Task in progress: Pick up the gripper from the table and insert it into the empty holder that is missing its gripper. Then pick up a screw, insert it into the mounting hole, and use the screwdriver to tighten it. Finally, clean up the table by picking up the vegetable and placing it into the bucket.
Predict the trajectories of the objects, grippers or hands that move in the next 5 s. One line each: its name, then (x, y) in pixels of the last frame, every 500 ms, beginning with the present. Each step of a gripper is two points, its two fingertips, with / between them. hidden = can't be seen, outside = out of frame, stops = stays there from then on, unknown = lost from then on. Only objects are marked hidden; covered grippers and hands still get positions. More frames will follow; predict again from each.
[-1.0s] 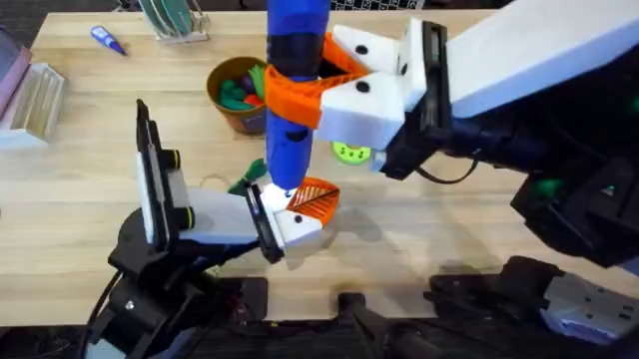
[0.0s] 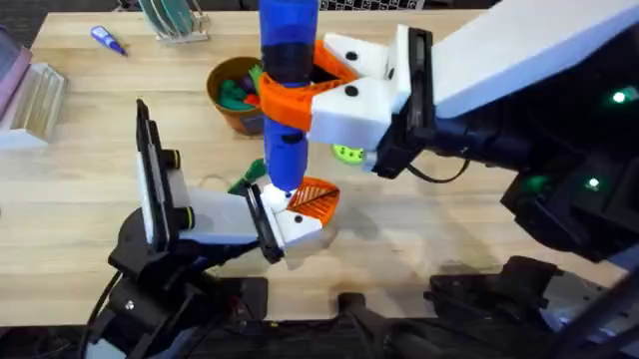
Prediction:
blue electric screwdriver: (288, 87) (287, 90) (286, 93) (307, 88) (360, 71) (413, 54) hidden hidden hidden (412, 91) (412, 91)
left gripper: (338, 188)/(339, 191) (338, 188)/(339, 191) (338, 188)/(339, 191) (338, 188)/(339, 191) (338, 188)/(339, 191) (338, 188)/(339, 191) (338, 188)/(339, 191) (338, 188)/(339, 191) (338, 188)/(339, 191) (338, 188)/(339, 191) (323, 171)/(342, 194)
right gripper: (261, 80)/(281, 53) (260, 85)/(279, 57) (259, 88)/(278, 60) (282, 86)/(301, 58) (341, 76)/(359, 51) (401, 66)/(418, 44) (407, 85)/(415, 63) (401, 101)/(403, 77) (395, 106)/(405, 74) (384, 118)/(415, 71) (397, 107)/(416, 75)

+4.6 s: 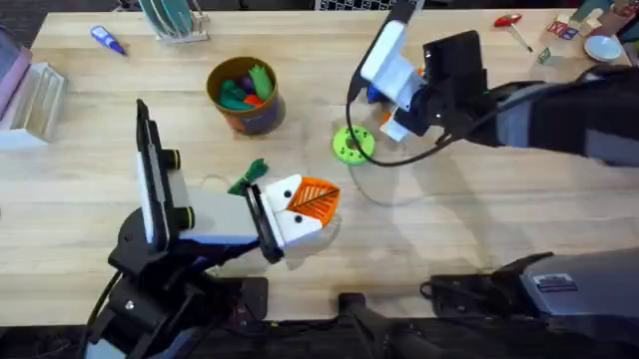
green leafy toy vegetable: (248, 178) hidden hidden (248, 178) (248, 178) (248, 178) (248, 178) (248, 178) (248, 178) (249, 174) (243, 48)
left gripper: (338, 188)/(339, 191) (319, 166)/(343, 195) (279, 147)/(324, 179) (236, 140)/(292, 157) (235, 145)/(286, 166) (234, 150)/(281, 176) (228, 160)/(275, 182) (227, 163)/(274, 185) (243, 174)/(255, 179) (244, 168)/(256, 174) (238, 47)/(251, 53)
right gripper: (381, 121)/(417, 70) (401, 104)/(416, 76) (409, 94)/(412, 80) (403, 94)/(406, 81) (403, 94)/(406, 81) (403, 94)/(406, 81) (402, 87)/(405, 74) stops

